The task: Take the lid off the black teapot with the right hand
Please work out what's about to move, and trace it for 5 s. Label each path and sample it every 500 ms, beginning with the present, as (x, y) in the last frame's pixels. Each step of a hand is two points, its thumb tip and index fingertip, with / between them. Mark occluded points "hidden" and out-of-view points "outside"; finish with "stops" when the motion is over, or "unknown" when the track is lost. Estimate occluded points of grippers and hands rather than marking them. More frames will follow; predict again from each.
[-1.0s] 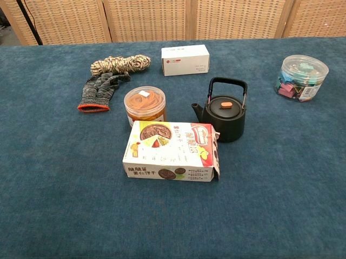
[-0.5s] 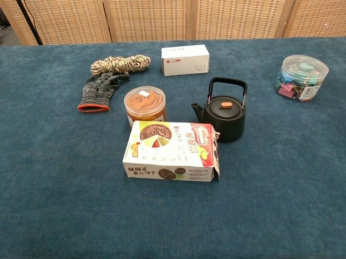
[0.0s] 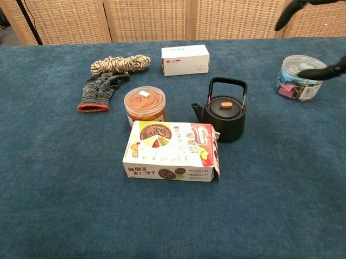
black teapot lid with orange knob: (225, 107) (225, 107) (225, 107) (225, 107) (225, 107) (226, 107) (226, 107) (231, 84) (281, 78) (291, 113) (289, 122)
right robot hand: (299, 74)/(277, 29) (225, 87)/(212, 66) (219, 100)/(211, 86) (222, 106)/(217, 96) (222, 109)/(219, 103) (223, 108)/(221, 103) (224, 107)/(222, 101) (229, 83)/(227, 78) (281, 77)/(277, 72) (291, 110)/(285, 97) (294, 112)/(276, 69)

